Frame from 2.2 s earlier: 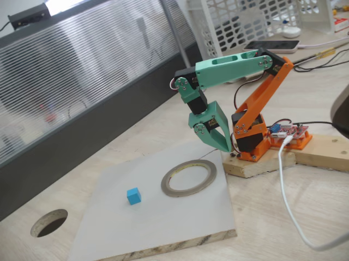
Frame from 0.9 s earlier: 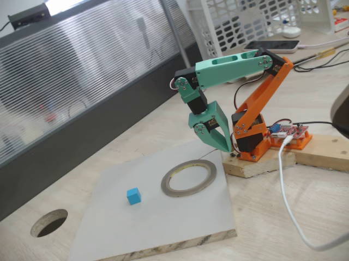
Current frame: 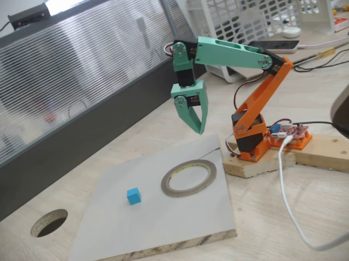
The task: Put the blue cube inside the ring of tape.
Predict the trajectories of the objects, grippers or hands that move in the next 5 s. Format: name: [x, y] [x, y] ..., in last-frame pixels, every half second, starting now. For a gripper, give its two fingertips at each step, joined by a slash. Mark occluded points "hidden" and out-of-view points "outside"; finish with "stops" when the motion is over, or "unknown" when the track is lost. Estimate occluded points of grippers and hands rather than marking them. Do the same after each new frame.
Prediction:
green robot gripper: [200, 134]/[202, 133] [188, 145]/[190, 144] [156, 158]/[158, 157] [141, 177]/[143, 176] [131, 194]/[133, 192] [129, 194]/[131, 192] [125, 191]/[127, 190] [124, 191]/[128, 190] [115, 191]/[134, 188] [106, 191]/[141, 186] [106, 192]/[142, 187]

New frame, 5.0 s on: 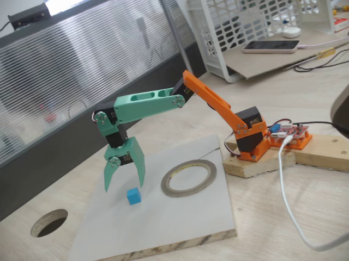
blue cube: [134, 196] [134, 196] [134, 196] [134, 196] [134, 196] [134, 196] [135, 196] [135, 196] [127, 197] [124, 195] [124, 184]
green robot gripper: [106, 192]/[142, 187] [106, 192]/[142, 188] [109, 195]/[143, 189] [110, 202]/[145, 195] [115, 202]/[145, 195] [124, 202]/[144, 195] [127, 202]/[144, 196] [130, 202]/[143, 196] [122, 202]/[135, 198] [118, 199]/[131, 196] [118, 188]/[131, 186]

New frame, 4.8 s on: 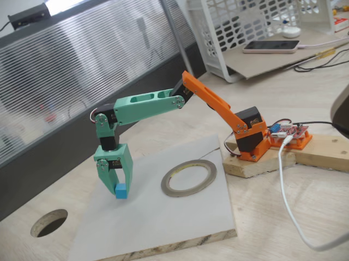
blue cube: [121, 191] [129, 174] [150, 164] [176, 163] [186, 164] [187, 165] [187, 165] [185, 165] [181, 172] [178, 179] [178, 179]
green robot gripper: [115, 195]/[128, 193] [123, 177]/[136, 176] [144, 167]/[157, 166] [170, 168]/[182, 165] [181, 169]/[192, 166] [182, 170]/[193, 166] [182, 170]/[193, 166] [180, 170]/[192, 167] [171, 171]/[189, 167] [164, 169]/[189, 165] [167, 165]/[193, 160]

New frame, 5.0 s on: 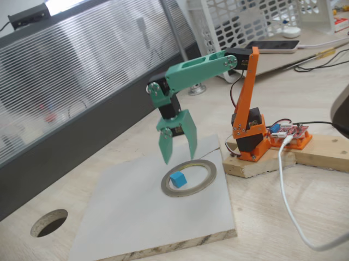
green robot gripper: [167, 165]/[193, 160] [164, 143]/[191, 140] [171, 140]/[197, 137] [173, 136]/[197, 134] [180, 136]/[197, 134] [199, 136]/[202, 136] [217, 145]/[219, 144] [217, 145]/[219, 144] [219, 146]/[221, 145] [225, 148]/[227, 147] [225, 148]/[227, 147]

